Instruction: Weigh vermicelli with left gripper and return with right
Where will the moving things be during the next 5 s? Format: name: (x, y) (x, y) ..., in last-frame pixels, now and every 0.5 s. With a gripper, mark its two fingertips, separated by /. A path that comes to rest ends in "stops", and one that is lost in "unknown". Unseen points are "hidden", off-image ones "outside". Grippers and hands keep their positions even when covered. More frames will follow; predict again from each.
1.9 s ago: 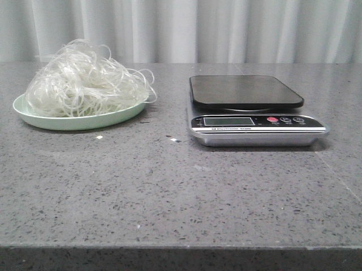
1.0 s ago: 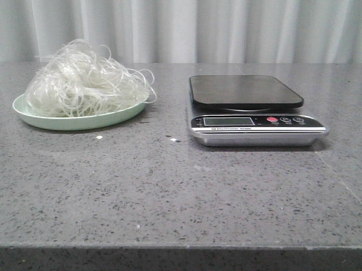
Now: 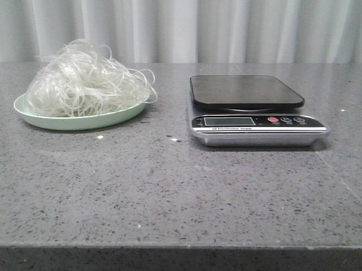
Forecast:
white vermicelli bundle: (86, 85) (86, 85) (86, 85) (86, 85) (88, 88) (89, 87) (90, 61) (196, 24) (257, 30) (248, 69) (247, 68)
left gripper: outside outside outside (19, 34)/(72, 39) (35, 67)/(89, 74) (52, 77)/(86, 82) (60, 38)/(82, 42) outside outside (215, 44)/(236, 47) outside

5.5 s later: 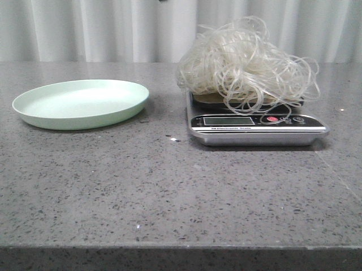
white vermicelli bundle: (247, 67) (247, 67) (247, 67) (247, 67) (247, 67) (247, 67) (247, 69) (246, 73) (248, 61) (255, 28) (260, 5)
right gripper: outside outside outside outside outside outside outside (206, 62)/(242, 49) (204, 79)/(235, 67) outside outside

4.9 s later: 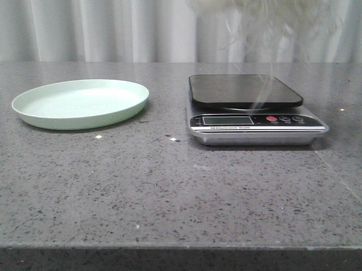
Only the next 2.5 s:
white vermicelli bundle: (260, 5) hidden (86, 40) (81, 88) (82, 89) (82, 85)
right gripper: outside outside outside (49, 80)/(70, 72) (50, 74)/(75, 66) (57, 23)/(89, 17)

